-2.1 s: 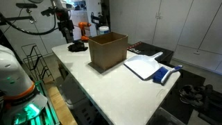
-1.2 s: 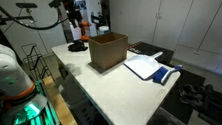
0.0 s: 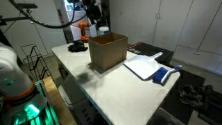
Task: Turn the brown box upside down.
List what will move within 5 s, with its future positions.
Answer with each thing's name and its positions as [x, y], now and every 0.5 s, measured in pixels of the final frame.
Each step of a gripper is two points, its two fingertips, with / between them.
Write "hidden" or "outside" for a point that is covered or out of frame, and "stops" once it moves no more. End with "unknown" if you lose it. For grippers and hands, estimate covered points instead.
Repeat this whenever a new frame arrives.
brown cardboard box: [108, 50] [108, 50] [108, 50] [108, 50] [107, 49] [106, 48] [106, 46] [106, 44] [107, 45] [109, 46] [110, 47]
gripper: [99, 25]/[93, 24] [108, 34]/[101, 31] [114, 41]/[106, 38] [116, 45]/[108, 42] [114, 47]/[110, 45] [111, 43]/[111, 43] [110, 35]/[110, 36] [109, 31]/[109, 32] [111, 28]/[110, 28] [109, 27]/[108, 28] [107, 30]/[107, 31]

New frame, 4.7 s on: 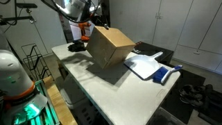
brown cardboard box: [110, 47] [110, 48] [112, 49] [111, 50] [110, 52] stops
gripper: [108, 29]/[108, 29] [106, 32]/[106, 32] [106, 33]/[106, 34] [107, 35]/[104, 42] [106, 35]/[101, 43] [105, 30]/[100, 38] [105, 30]/[100, 38] [103, 26]/[97, 32] [102, 27]/[96, 31] [103, 29]/[97, 31] [105, 34]/[99, 34]

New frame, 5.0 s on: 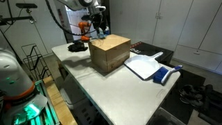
brown cardboard box: [110, 52] [109, 51] [107, 50] [105, 47] [103, 45] [106, 49] stops
gripper: [105, 34]/[99, 34] [103, 38]/[97, 36] [102, 40]/[96, 38] [99, 39]/[93, 36] [97, 39]/[92, 37] [97, 39]/[92, 38] [97, 37]/[91, 37] [97, 28]/[91, 28] [104, 31]/[98, 31] [106, 35]/[99, 36] [107, 34]/[99, 35]

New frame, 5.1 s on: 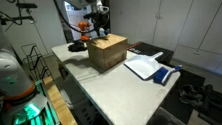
brown cardboard box: [107, 50] [107, 50] [104, 49] [103, 49] [102, 48] [102, 48] [101, 46] [101, 45] [100, 43] [98, 42] [99, 40]
gripper: [107, 35]/[99, 36] [106, 38]/[99, 38] [103, 38]/[96, 39] [101, 37]/[95, 38] [101, 38]/[95, 39] [100, 37]/[94, 39] [99, 36]/[94, 39] [98, 35]/[93, 39] [97, 34]/[92, 38] [95, 33]/[91, 38] [94, 34]/[90, 38]

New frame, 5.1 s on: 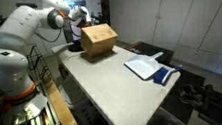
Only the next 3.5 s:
brown cardboard box: [99, 40] [102, 45] stops
gripper: [95, 37]/[90, 40] [96, 44]/[92, 46] [94, 37]/[90, 38] [92, 27]/[88, 28] [94, 19]/[89, 20] [97, 12]/[92, 14] [94, 7]/[90, 10] [93, 1]/[90, 7]

